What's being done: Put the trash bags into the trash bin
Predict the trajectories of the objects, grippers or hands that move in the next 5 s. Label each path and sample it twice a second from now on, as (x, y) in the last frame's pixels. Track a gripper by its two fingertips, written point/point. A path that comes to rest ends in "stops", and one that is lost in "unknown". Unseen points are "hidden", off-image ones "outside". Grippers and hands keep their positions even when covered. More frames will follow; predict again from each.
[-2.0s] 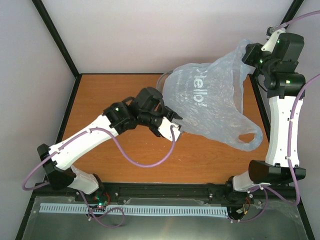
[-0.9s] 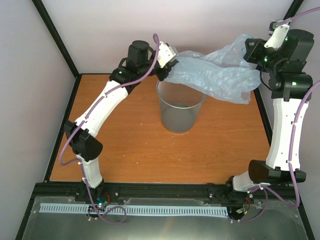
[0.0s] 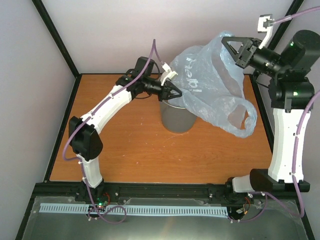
light blue plastic trash bag: (212, 85) (211, 84) (205, 83) (202, 86) (202, 96) (201, 93) (194, 89) (192, 90) (188, 90) (188, 88) (188, 85)
robot's left gripper: (182, 95)/(182, 95) (179, 91)/(180, 94) (152, 58)/(159, 67) (165, 54)/(174, 62) (184, 75)/(188, 83) (180, 89)/(182, 94) (155, 73)/(160, 78) (159, 53)/(167, 59) (179, 82)/(182, 87) (147, 61)/(158, 66) (140, 53)/(151, 59)
robot's right gripper: (223, 39)/(223, 39) (211, 43)/(211, 43) (207, 46)/(208, 46) (187, 55)/(187, 55) (179, 55)/(179, 55) (177, 54)/(177, 54) (166, 52)/(166, 52) (154, 59)/(155, 59) (152, 62)/(153, 62) (166, 50)/(166, 50) (159, 56)/(164, 54)

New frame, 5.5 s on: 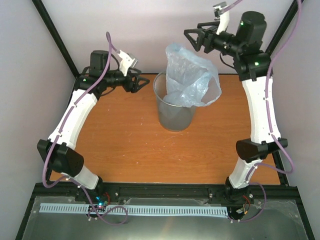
light blue plastic trash bag: (188, 81) (184, 83) (184, 83) (168, 89) (157, 89) (155, 89) (156, 89) (158, 91) (159, 93) (163, 96) (163, 96)
grey mesh trash bin: (177, 100) (177, 100) (177, 100) (170, 100) (166, 103) stops
robot's left gripper: (142, 73)/(150, 82) (142, 90)/(149, 98) (148, 91)/(155, 94) (143, 79)/(152, 82) (138, 73)/(146, 76) (104, 62)/(116, 65) (123, 56)/(131, 80) (140, 71)/(144, 82) (141, 80)/(141, 80) (134, 85)/(134, 85) (137, 82)/(137, 82)
robot's right gripper: (185, 32)/(198, 27) (216, 50)/(227, 52) (207, 81)/(215, 83) (194, 100)/(201, 101) (188, 109)/(196, 109) (202, 73)/(212, 69) (163, 76)/(170, 67) (163, 86)/(167, 82) (172, 90)/(172, 90) (191, 102)/(191, 102) (180, 92)/(186, 80)

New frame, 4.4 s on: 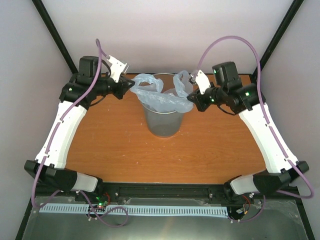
light blue plastic trash bag: (163, 97) (163, 96) (163, 95) (163, 95) (163, 94) (163, 95) (159, 100) (160, 104) (159, 105) stops
robot's left gripper: (134, 83)/(134, 83) (136, 83)/(136, 83) (137, 80)/(137, 80) (136, 79)/(136, 79) (134, 61)/(145, 72) (144, 72)/(148, 80) (139, 94)/(139, 95) (132, 106)/(132, 106) (122, 101)/(131, 106) (118, 93)/(129, 111) (137, 93)/(139, 115)
robot's right gripper: (189, 98)/(189, 98) (185, 94)/(192, 84) (166, 94)/(170, 83) (168, 105)/(173, 95) (163, 102)/(168, 91) (163, 105)/(165, 99) (164, 119)/(164, 118) (170, 123)/(170, 122) (171, 124)/(173, 117) (178, 116)/(186, 103) (167, 104)/(179, 94)

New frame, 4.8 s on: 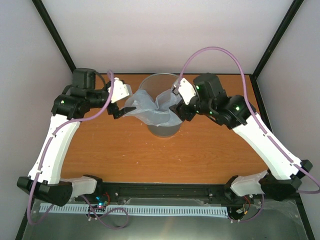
light blue plastic trash bag: (157, 106) (160, 105) (162, 104) (163, 104) (164, 105) (165, 105) (165, 105) (164, 101) (163, 94) stops
robot's left gripper: (129, 87)/(136, 109) (141, 101)/(142, 118) (138, 96)/(138, 96) (125, 86)/(125, 86) (126, 88)/(126, 88) (126, 81)/(126, 81) (126, 80)/(126, 80) (126, 78)/(126, 78) (130, 65)/(130, 65) (139, 78)/(139, 78) (138, 98)/(138, 98)
robot's right gripper: (171, 108)/(181, 96) (167, 102)/(173, 97) (195, 102)/(195, 102) (202, 116)/(202, 116) (200, 122)/(202, 120) (197, 111)/(209, 101) (189, 98)/(200, 88) (197, 91)/(198, 91) (195, 78)/(196, 77) (191, 82)/(191, 82) (195, 95)/(195, 95)

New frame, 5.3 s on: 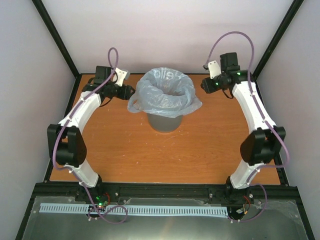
light blue plastic trash bag: (165, 94) (166, 94) (165, 95) (164, 96) (165, 96) (165, 96) (164, 96) (161, 99) (150, 112) (149, 115) (149, 115)
grey mesh trash bin: (166, 101) (166, 101) (166, 101) (165, 101) (165, 101) (165, 101) (165, 101) (160, 103) (151, 114) (149, 118) (149, 118)
robot's left gripper: (126, 89)/(134, 92) (126, 98)/(137, 100) (133, 108)/(141, 108) (130, 115)/(137, 115) (126, 104)/(136, 105) (123, 74)/(134, 78) (128, 73)/(137, 78) (128, 76)/(137, 83) (137, 90)/(142, 100) (147, 111)/(149, 119) (151, 120)/(154, 127)
robot's right gripper: (201, 87)/(209, 84) (194, 102)/(206, 101) (190, 113)/(198, 114) (192, 116)/(199, 117) (200, 104)/(209, 105) (200, 70)/(210, 69) (182, 79)/(192, 76) (177, 88)/(184, 86) (166, 103)/(171, 99) (169, 100)/(176, 93) (183, 100)/(192, 95)

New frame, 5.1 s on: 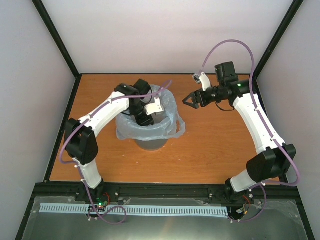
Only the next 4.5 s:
light blue plastic trash bag: (149, 115) (148, 114) (148, 113) (148, 113) (148, 113) (150, 110) (151, 108) stops
robot's left gripper: (150, 123)/(152, 129) (149, 138)/(152, 144) (150, 142)/(152, 147) (150, 141)/(153, 146) (150, 141)/(153, 146) (150, 141)/(153, 146) (152, 136)/(155, 142) (152, 137)/(155, 143) (151, 139)/(155, 144) (153, 132)/(157, 138)
robot's right gripper: (184, 102)/(193, 97) (186, 105)/(196, 100) (186, 114)/(195, 112) (181, 117)/(187, 118) (183, 125)/(183, 125) (186, 126)/(187, 125) (188, 115)/(194, 113) (182, 98)/(189, 95) (174, 105)/(182, 102) (174, 106)/(181, 104)

